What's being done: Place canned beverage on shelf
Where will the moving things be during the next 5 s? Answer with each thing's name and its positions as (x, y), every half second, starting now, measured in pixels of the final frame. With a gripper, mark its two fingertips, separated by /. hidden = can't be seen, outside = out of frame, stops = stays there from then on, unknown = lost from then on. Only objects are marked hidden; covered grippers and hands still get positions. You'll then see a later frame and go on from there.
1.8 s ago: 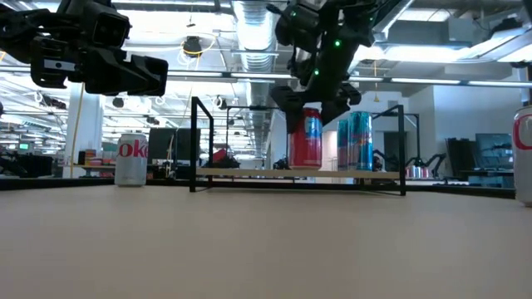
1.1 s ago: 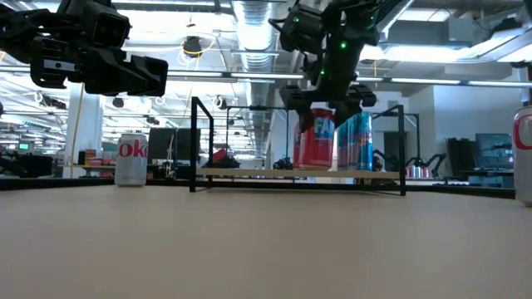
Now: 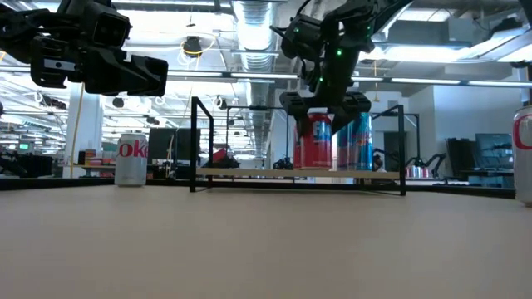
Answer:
silver Diet Coke can: (131, 159) (131, 159) (131, 159) (131, 159) (131, 159) (131, 159) (131, 159) (131, 159) (133, 157) (143, 134) (193, 65)
robot's left gripper: (159, 81)/(149, 80) (159, 81)/(149, 80) (159, 82)/(149, 80) (159, 83)/(148, 80) (182, 83)/(181, 80) (144, 84)/(146, 86) (141, 115)/(150, 115) (132, 141)/(146, 143) (127, 151)/(139, 154) (138, 129)/(147, 131) (183, 53)/(194, 51)
robot's right gripper: (299, 137)/(330, 135) (292, 124)/(322, 122) (294, 87)/(323, 84) (370, 66)/(395, 68) (408, 77)/(428, 77) (362, 71)/(391, 71) (360, 80)/(391, 78) (361, 83)/(392, 80) (362, 86)/(393, 83) stops

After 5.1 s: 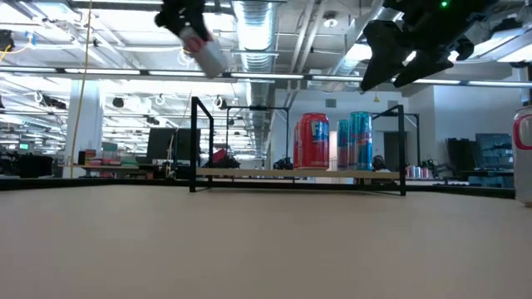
silver Diet Coke can: (204, 51) (247, 108) (250, 120) (254, 133) (256, 140) (256, 140) (256, 140) (257, 140) (264, 142) stops
robot's left gripper: (196, 47)/(206, 43) (240, 99)/(248, 97) (236, 134)/(242, 134) (238, 133)/(247, 133) (217, 114)/(224, 117) (242, 107)/(242, 104) (244, 116)/(244, 115) (245, 119)/(245, 119) (250, 125)/(250, 125) (254, 122)/(254, 122) (267, 118)/(267, 118)

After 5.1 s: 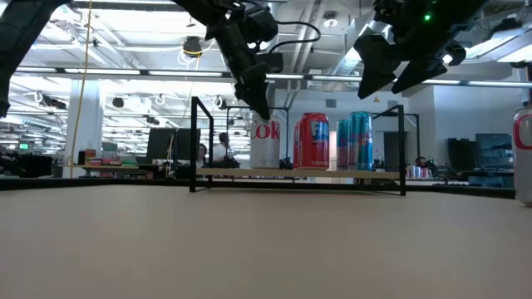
robot's left gripper: (268, 119)/(268, 119) (265, 125)/(265, 125) (266, 124)/(266, 124) (265, 124)/(265, 124) (267, 123)/(267, 123) (239, 80)/(239, 80) (175, 23)/(175, 23) (146, 43)/(146, 43) (147, 48)/(147, 48) (147, 53)/(147, 53) (149, 59)/(149, 59)
robot's right gripper: (360, 95)/(391, 90) (360, 95)/(391, 90) (359, 95)/(391, 90) (359, 95)/(391, 90) (359, 95)/(391, 90) (358, 96)/(390, 92) (371, 92)/(403, 102) (453, 53)/(498, 58) (526, 74)/outside (518, 104)/outside (519, 139)/outside

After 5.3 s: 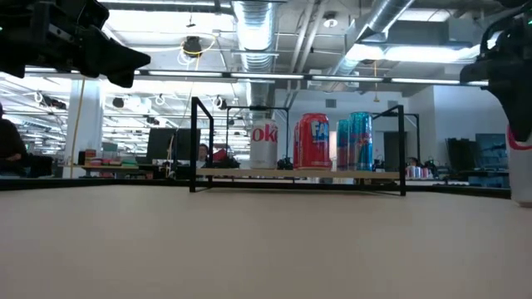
silver Diet Coke can: (528, 157) (435, 104) (276, 84) (268, 109) (265, 130) (267, 139) stops
robot's right gripper: (524, 139)/outside (423, 82)/(462, 90) (272, 67)/(299, 76) (247, 106)/(270, 111) (258, 114)/(278, 116) (261, 127)/(281, 127) (260, 127)/(283, 129) (257, 126)/(282, 128) (255, 110)/(280, 114) (280, 48)/(305, 60) outside

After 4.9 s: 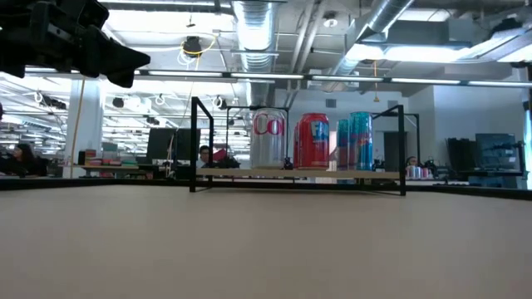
pink and white beverage can: hidden hidden hidden hidden hidden hidden (489, 103) (317, 90) (254, 28) (242, 61) (236, 96)
robot's left gripper: (149, 59)/(149, 59) (150, 45)/(150, 45) (151, 43)/(151, 43) (151, 44)/(151, 44) (151, 44)/(151, 44) (151, 44)/(151, 44) (151, 44)/(151, 44) (151, 43)/(151, 43) (152, 45)/(152, 45) (153, 47)/(153, 47) (154, 56)/(154, 56)
robot's right gripper: outside outside outside outside outside outside (482, 66)/(522, 82) (303, 66)/(325, 85) (262, 16)/(275, 33) (246, 48)/(258, 55) (239, 89)/(250, 90)

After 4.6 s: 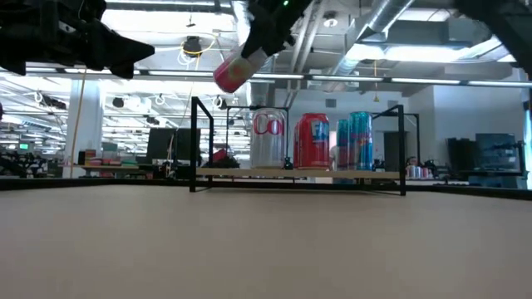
pink and white beverage can: (240, 68) (235, 103) (231, 115) (224, 124) (233, 128) (240, 134) stops
robot's left gripper: (153, 50)/(153, 50) (154, 56)/(154, 56) (155, 57)/(155, 57) (156, 56)/(156, 56) (156, 56)/(156, 56) (156, 56)/(156, 56) (155, 56)/(155, 56) (155, 57)/(155, 57) (142, 54)/(142, 54) (145, 62)/(145, 62) (149, 67)/(149, 67)
robot's right gripper: (243, 55)/(255, 61) (238, 93)/(248, 94) (235, 110)/(241, 109) (232, 109)/(238, 111) (240, 112)/(245, 114) (243, 113)/(249, 116) (238, 109)/(246, 113) (256, 82)/(263, 89) (266, 88)/(272, 88) (257, 133)/(258, 133) (246, 131)/(246, 131)

